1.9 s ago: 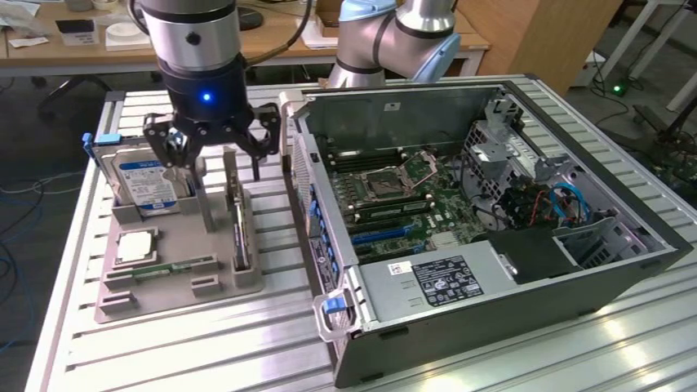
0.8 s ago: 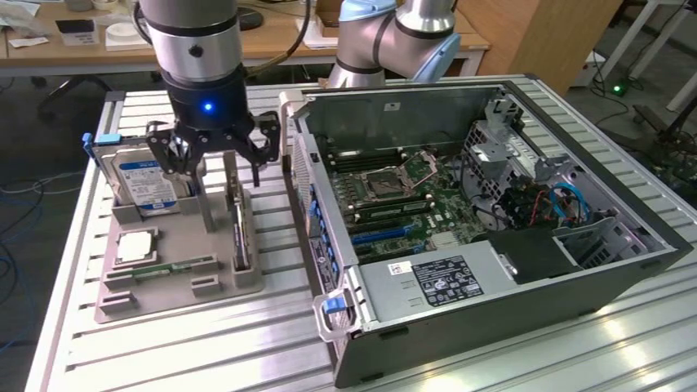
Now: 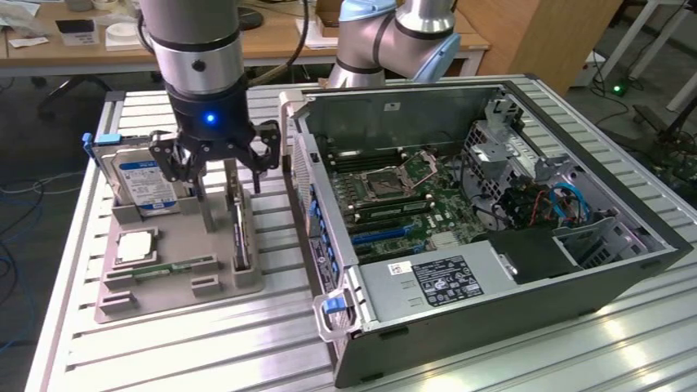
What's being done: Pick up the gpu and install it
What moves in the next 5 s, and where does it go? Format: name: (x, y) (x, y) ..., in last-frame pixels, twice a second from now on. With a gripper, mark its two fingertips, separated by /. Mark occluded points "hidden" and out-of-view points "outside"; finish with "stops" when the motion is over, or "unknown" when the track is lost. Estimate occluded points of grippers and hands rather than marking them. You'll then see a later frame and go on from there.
gripper: (254, 190)/(204, 197) (255, 194)/(205, 201) (255, 198)/(206, 204) (256, 202)/(207, 208) (256, 205)/(208, 212) (257, 209)/(209, 216) (257, 212)/(210, 219) (257, 215)/(210, 222) (258, 218)/(211, 224) stops

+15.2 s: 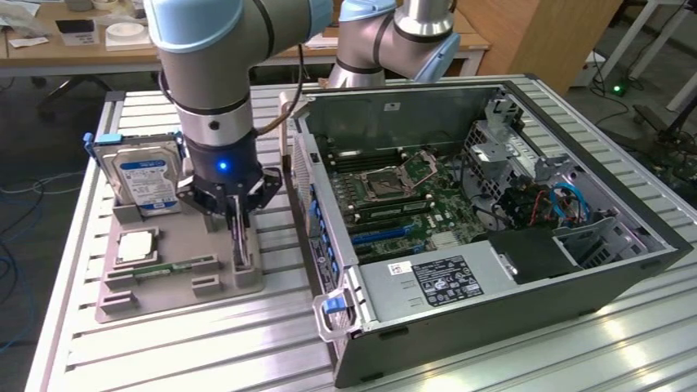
graphics card: (240, 223) (239, 220) (238, 215) (236, 211) (235, 207) (234, 203) (233, 197) (232, 192) (232, 187) (231, 182) (230, 176)
gripper: (245, 224)/(233, 226) (245, 221)/(232, 223) (244, 217)/(231, 219) (244, 213)/(230, 215) (243, 209)/(229, 210) (242, 204)/(228, 206) (241, 200)/(228, 201) (241, 195)/(227, 196) (240, 190)/(226, 191) (239, 185)/(225, 187) (238, 180)/(224, 182)

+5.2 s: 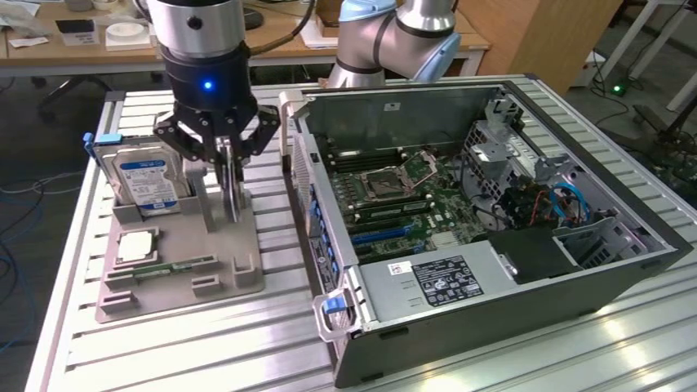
graphics card: (230, 174) (229, 167) (228, 161) (226, 152) (225, 141) (223, 130) (221, 119) (220, 110) (221, 110) (224, 110) (233, 109)
gripper: (238, 178)/(223, 179) (237, 172)/(222, 174) (236, 165)/(221, 167) (235, 157)/(219, 158) (233, 147)/(217, 148) (232, 137)/(215, 138) (230, 127)/(213, 128) (229, 119)/(212, 120) (229, 119)/(212, 120) (233, 119)/(215, 120) (242, 118)/(225, 119)

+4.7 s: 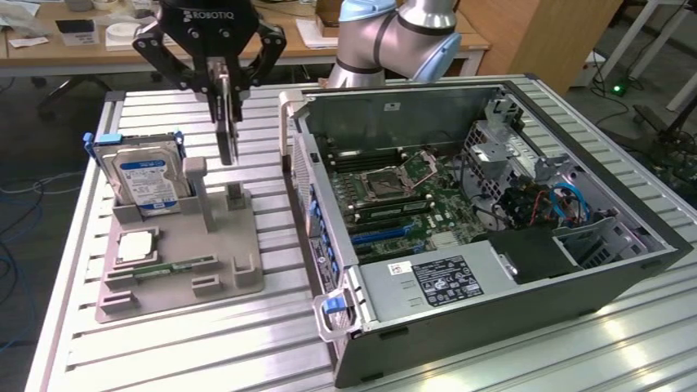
graphics card: (227, 110) (237, 108) (246, 107) (256, 107) (263, 106) (270, 106) (277, 105) (284, 105) (291, 104) (298, 103) (305, 102)
gripper: (236, 119)/(219, 120) (246, 118)/(229, 119) (254, 117)/(237, 118) (262, 116)/(245, 117) (270, 116)/(254, 117) (276, 115)/(260, 116) (282, 115)/(266, 116) (287, 114)/(271, 115) (293, 114)/(278, 115) (300, 113)/(284, 114) (306, 113)/(291, 114)

